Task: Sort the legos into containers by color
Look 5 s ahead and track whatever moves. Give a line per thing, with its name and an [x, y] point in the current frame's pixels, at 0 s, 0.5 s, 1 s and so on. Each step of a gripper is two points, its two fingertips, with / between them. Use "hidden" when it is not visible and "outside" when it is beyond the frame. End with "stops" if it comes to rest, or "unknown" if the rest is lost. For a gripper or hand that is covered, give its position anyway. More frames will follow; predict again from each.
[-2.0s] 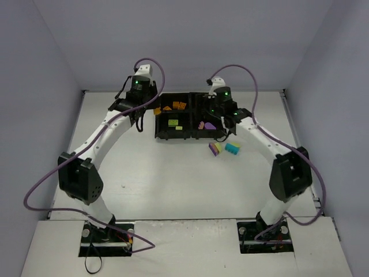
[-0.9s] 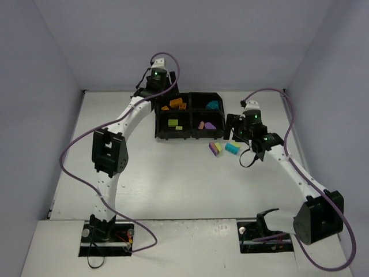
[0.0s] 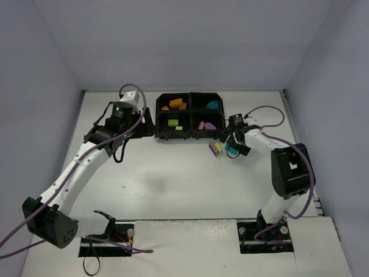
teal rectangular lego brick: [232, 148] [231, 149] [225, 132] hidden hidden hidden hidden hidden hidden hidden [217, 142]
lime green curved lego: hidden hidden hidden [197, 131] [183, 137] [181, 139] [180, 140] [179, 141] [171, 133] [163, 119] [167, 119]
robot's left gripper: [141, 129]/[155, 128] [140, 133]/[154, 131] [143, 128]/[157, 128] [159, 121]/[172, 120] [169, 129]/[180, 127] [177, 137]/[187, 135] [183, 140]/[186, 139] [182, 141]/[185, 140] [174, 132]/[177, 131] [164, 116]/[168, 115] [169, 116]/[172, 115]
robot's right gripper: [224, 143]/[238, 151] [225, 145]/[236, 151] [222, 133]/[233, 135] [195, 137]/[204, 129] [179, 146]/[186, 135] [178, 147]/[184, 136] [177, 148]/[183, 137] [177, 150]/[183, 138] [184, 155]/[191, 145] [195, 143]/[204, 136] [203, 140]/[214, 134]

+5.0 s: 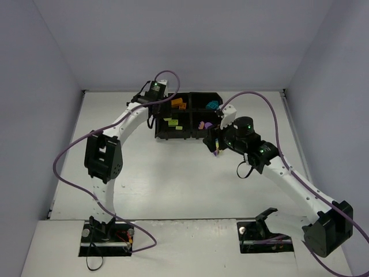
teal rectangular lego brick: [217, 142] [217, 133] [209, 103] [201, 103] [200, 107] stops
lime green curved lego: [167, 119] [163, 129] stops
robot's left gripper: [169, 116]/[173, 116] [166, 118]/[177, 117] [150, 120]/[163, 119] [132, 145]/[147, 144] [136, 146]/[151, 145] [140, 144]/[154, 143] stops
robot's right gripper: [204, 140]/[214, 134] [206, 132]/[217, 128] [203, 100]/[214, 99] [196, 98]/[210, 98] [207, 105]/[221, 106] [217, 137]/[225, 136] [210, 150]/[222, 148] [200, 155]/[211, 152] [192, 162]/[203, 157] [195, 155]/[206, 153] [192, 154]/[204, 153]

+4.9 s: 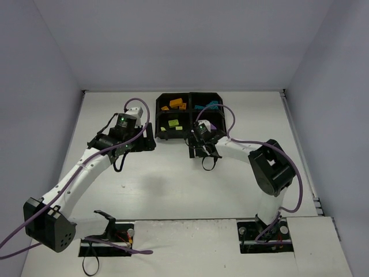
purple lego brick: hidden hidden hidden hidden [189, 139] [187, 141] [187, 141] [182, 133] [163, 127] [142, 127] [134, 134]
small lime green lego: hidden [196, 153] [197, 153] hidden hidden hidden hidden hidden hidden hidden [172, 125]
robot's left gripper: [141, 145]/[155, 144] [141, 145]/[155, 144] [140, 145]/[155, 144] [148, 141]/[162, 141] [168, 135]/[179, 134] [183, 141]/[193, 140] [188, 142]/[191, 141] [180, 137]/[183, 137] [162, 128]/[165, 127] [139, 132]/[144, 132] [132, 141]/[136, 141]
robot's right gripper: [192, 155]/[204, 154] [193, 151]/[203, 151] [195, 151]/[204, 151] [195, 150]/[203, 146] [186, 145]/[192, 139] [184, 147]/[190, 140] [184, 148]/[189, 141] [185, 151]/[190, 144] [187, 154]/[193, 147] [173, 124]/[181, 121] [169, 122]/[180, 120]

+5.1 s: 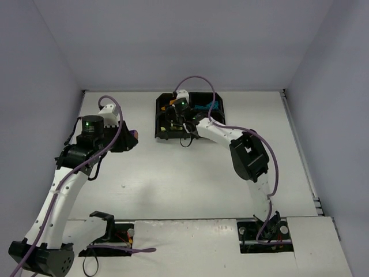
purple lego brick: [133, 135] [143, 135] [150, 130] hidden hidden [181, 128] [206, 114] [211, 120] [218, 125] stops
robot's left gripper: [132, 141]/[136, 141] [140, 138]/[144, 140] [147, 131]/[151, 134] [152, 130]/[156, 134] [159, 130]/[162, 134] [147, 126]/[163, 135] [130, 140]/[148, 140] [124, 147]/[141, 145] [124, 148]/[140, 146] [120, 142]/[137, 139] [100, 134]/[120, 130]
robot's right gripper: [168, 121]/[180, 120] [159, 114]/[171, 110] [157, 128]/[165, 125] [156, 130]/[163, 127] [157, 131]/[158, 131] [184, 122]/[186, 122] [209, 108]/[211, 108] [208, 115]/[211, 115] [203, 115]/[217, 115] [206, 103]/[225, 104] [235, 101]/[256, 104]

